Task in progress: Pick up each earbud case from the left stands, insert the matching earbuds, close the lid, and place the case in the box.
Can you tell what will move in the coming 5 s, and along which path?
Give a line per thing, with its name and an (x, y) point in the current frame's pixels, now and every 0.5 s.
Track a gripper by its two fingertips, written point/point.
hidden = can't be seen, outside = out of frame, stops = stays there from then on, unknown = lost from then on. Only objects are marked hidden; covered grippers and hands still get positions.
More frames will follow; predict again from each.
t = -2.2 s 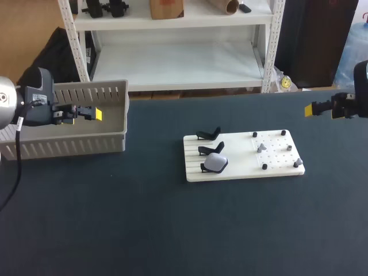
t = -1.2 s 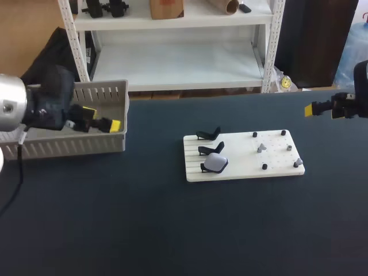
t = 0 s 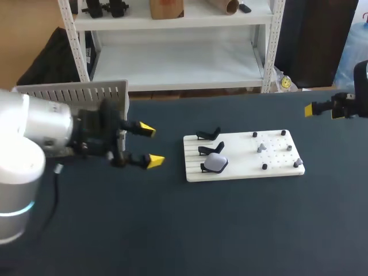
lavender earbud case: (216, 162) (216, 162) (216, 162) (216, 162) (216, 162) (216, 162) (216, 162) (216, 162) (216, 157) (215, 145) (220, 131)
robot's left gripper: (152, 133)/(160, 158) (182, 142)/(191, 167) (186, 147)/(195, 170) (197, 154)/(208, 178) (202, 154)/(211, 177) (206, 154)/(211, 171) (211, 158)/(214, 170) (214, 161)/(216, 169) (215, 161)/(216, 167) (214, 148)/(216, 154) (215, 133)/(217, 139)
robot's right gripper: (308, 113)/(332, 115) (308, 113)/(332, 115) (308, 113)/(332, 115) (308, 113)/(332, 115) (308, 113)/(332, 115) (308, 113)/(332, 115) (308, 113)/(332, 115) (308, 113)/(332, 115) (308, 113)/(332, 115) (308, 113)/(332, 115) (286, 121)/(310, 122)

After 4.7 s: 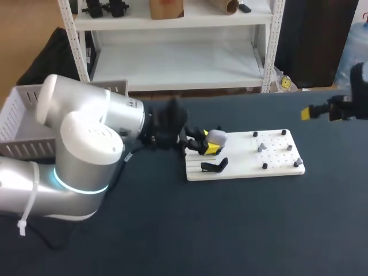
lavender earbud case: (216, 139) (222, 126) (235, 123) (237, 126) (237, 128) (230, 128) (222, 127) stops
robot's left gripper: (215, 141)/(217, 147) (220, 128)/(223, 134) (233, 125)/(235, 131) (239, 128)/(240, 135) (239, 131)/(241, 139) (234, 136)/(235, 142) (223, 133)/(224, 140) (223, 132)/(224, 138) stops
robot's right gripper: (305, 116)/(329, 117) (273, 127)/(298, 126) (252, 139)/(277, 136) (247, 135)/(271, 132) (248, 131)/(272, 128) (257, 126)/(280, 119) (284, 147)/(308, 136) (301, 158)/(327, 146) (302, 158)/(329, 144) (304, 164)/(337, 150) (294, 169)/(325, 156)

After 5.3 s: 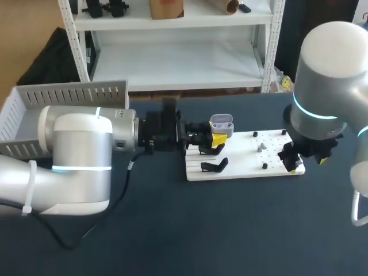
lavender earbud: (300, 162) (300, 162) (300, 162) (300, 162) (301, 161) (304, 159) (308, 156) (310, 154) (310, 154) (302, 149) (283, 139)
robot's right gripper: (294, 170)/(318, 161) (290, 168)/(313, 160) (296, 169)/(311, 164) (295, 168)/(309, 163) (300, 166)/(306, 164) (302, 160)/(308, 158) (306, 158)/(312, 155) (307, 157)/(313, 154) (308, 157)/(314, 154) (300, 152)/(308, 150) (278, 139)/(286, 139)

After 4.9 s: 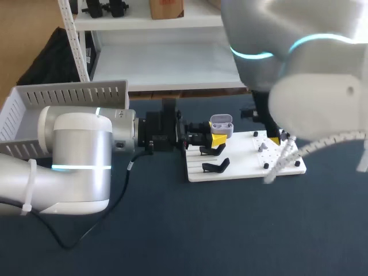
lavender earbud: (283, 140) (280, 136) (277, 132) (263, 129) (240, 124) (226, 121) (224, 124) (224, 126) stops
robot's right gripper: (283, 142)/(290, 141) (276, 134)/(284, 134) (276, 135)/(284, 135) (263, 128)/(271, 130) (240, 124)/(247, 126) (227, 118)/(233, 120) (224, 124)/(231, 125) (226, 126)/(232, 127) (224, 125)/(230, 126) (225, 125)/(231, 126) (225, 128)/(231, 129)

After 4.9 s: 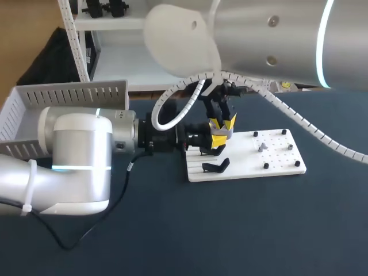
robot's right gripper: (225, 127)/(231, 128) (224, 127)/(230, 128) (221, 126)/(232, 128) (214, 114)/(228, 116) (225, 106)/(244, 110) (225, 106)/(264, 119) (246, 113)/(282, 130) (251, 135)/(283, 146) (249, 135)/(280, 147) (254, 145)/(282, 155) (258, 145)/(271, 150)

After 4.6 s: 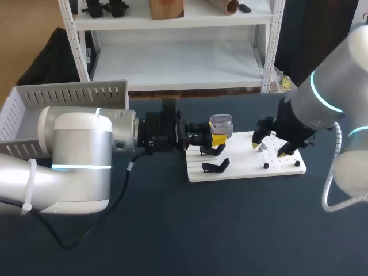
lavender earbud: (263, 147) (263, 147) (263, 147) (263, 147) (263, 147) (263, 147) (263, 147) (263, 147) (264, 146) (268, 138) (278, 125)
robot's right gripper: (256, 147)/(279, 154) (258, 146)/(271, 150) (259, 151)/(273, 155) (258, 148)/(270, 152) (258, 148)/(269, 151) (258, 149)/(271, 152) (260, 149)/(269, 151) (260, 151)/(268, 152) (261, 150)/(267, 151) (264, 141)/(270, 142) (275, 127)/(281, 127)

